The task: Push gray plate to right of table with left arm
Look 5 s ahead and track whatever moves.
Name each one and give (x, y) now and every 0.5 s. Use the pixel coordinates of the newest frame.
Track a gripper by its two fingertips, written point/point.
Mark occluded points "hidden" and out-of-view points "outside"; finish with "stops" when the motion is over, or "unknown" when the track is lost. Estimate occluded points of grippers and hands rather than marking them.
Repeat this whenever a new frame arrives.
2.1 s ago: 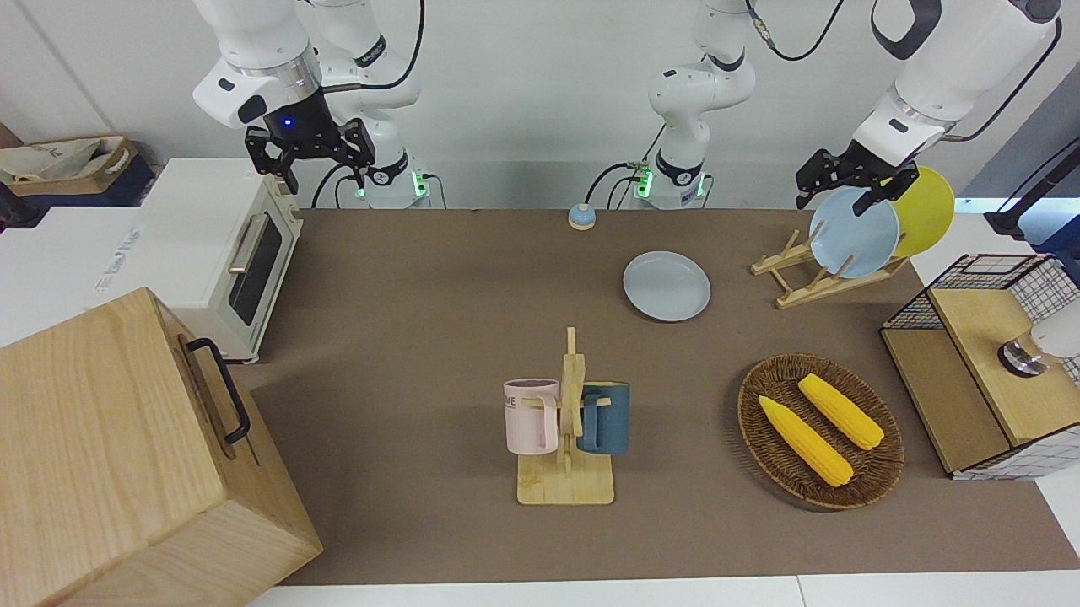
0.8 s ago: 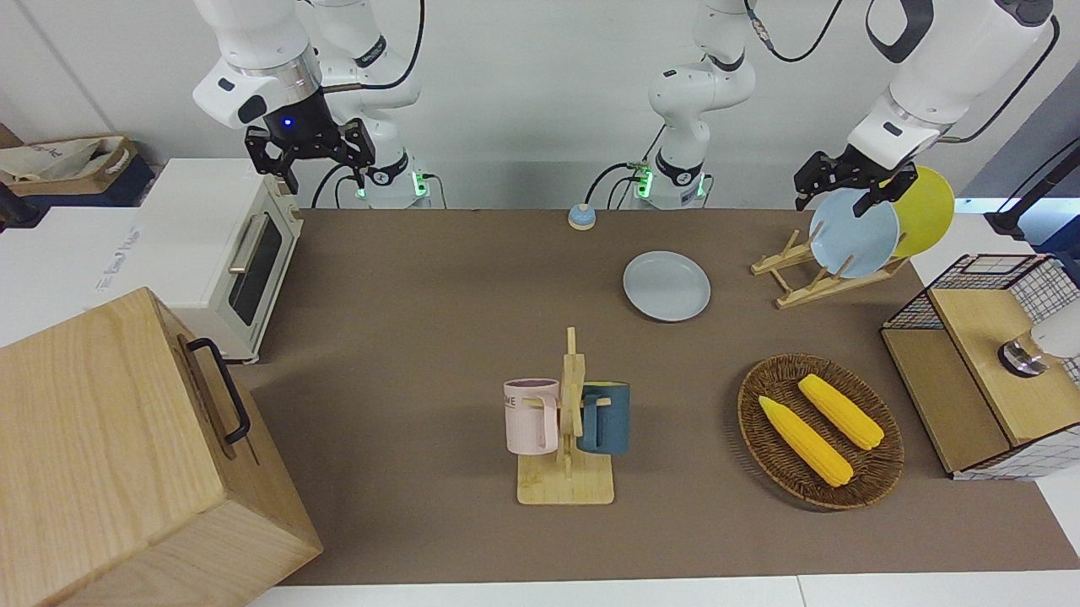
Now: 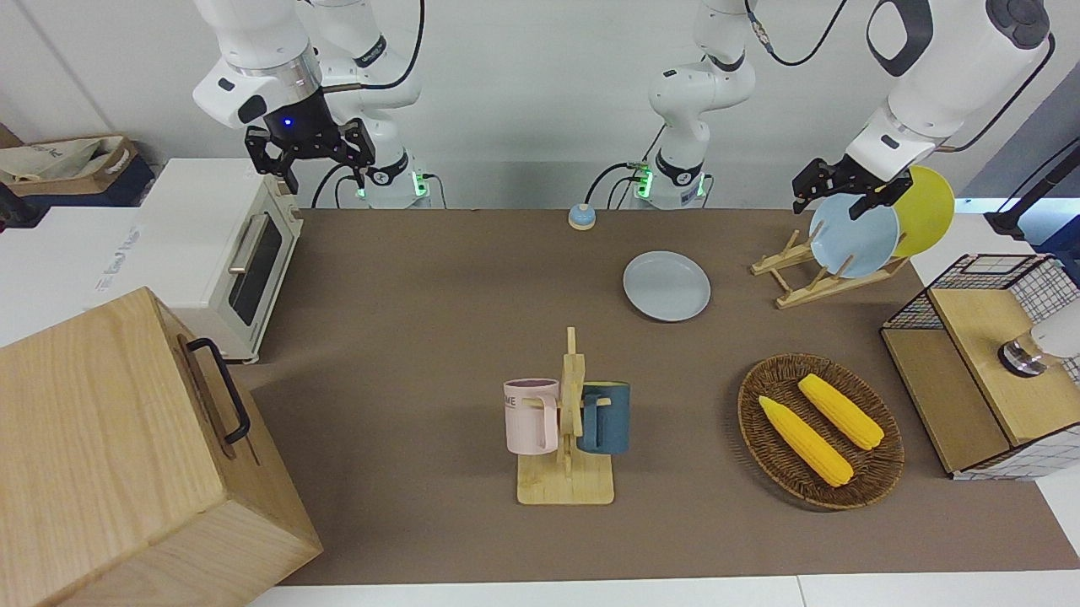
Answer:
gray plate: (667, 285) (667, 285) (667, 285) (667, 285) (667, 285) (667, 285) (667, 285) (665, 285) (661, 286) (637, 290) (583, 297)
robot's left gripper: (797, 210)/(849, 214) (782, 213)/(831, 217) (758, 235)/(803, 239) (727, 253)/(769, 257) (692, 266)/(732, 269) (681, 272)/(719, 275) (681, 280)/(717, 283) (695, 285)/(703, 285) (698, 285)/(700, 285) (676, 288)/(678, 288) (621, 296)/(623, 296)

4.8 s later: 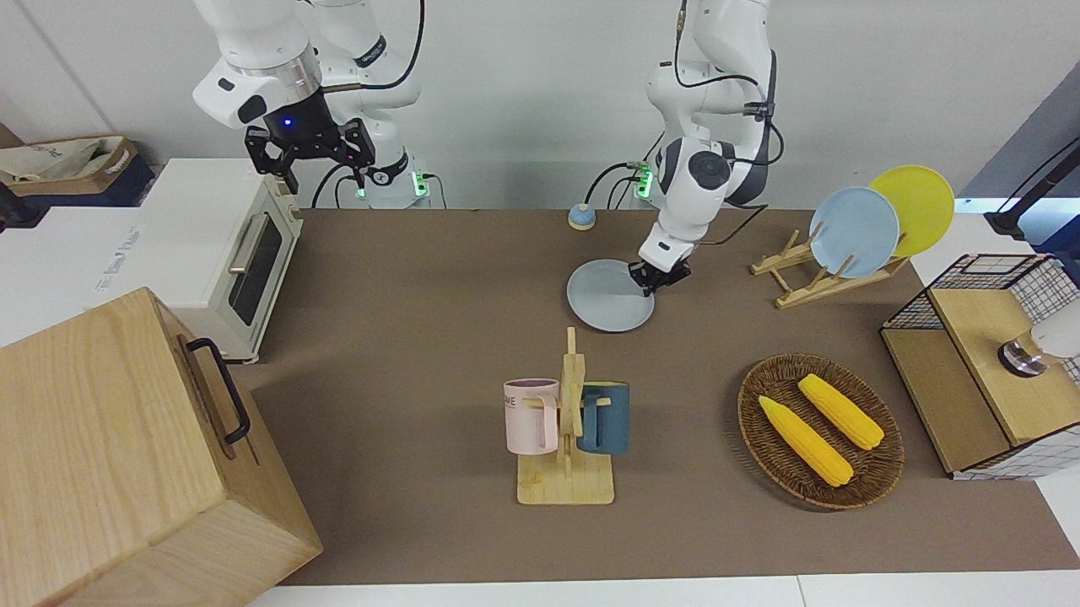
gray plate: (611, 295) (540, 300) (490, 303) (453, 305) (437, 302) stops
robot's left gripper: (646, 293)/(648, 293) (577, 296)/(580, 296) (522, 297)/(524, 297) (489, 295)/(491, 295) (473, 292)/(475, 292) (465, 291)/(489, 286) (485, 292)/(526, 283) (549, 280)/(594, 274) (640, 266)/(686, 264) (711, 251)/(759, 249) (746, 247)/(798, 242)

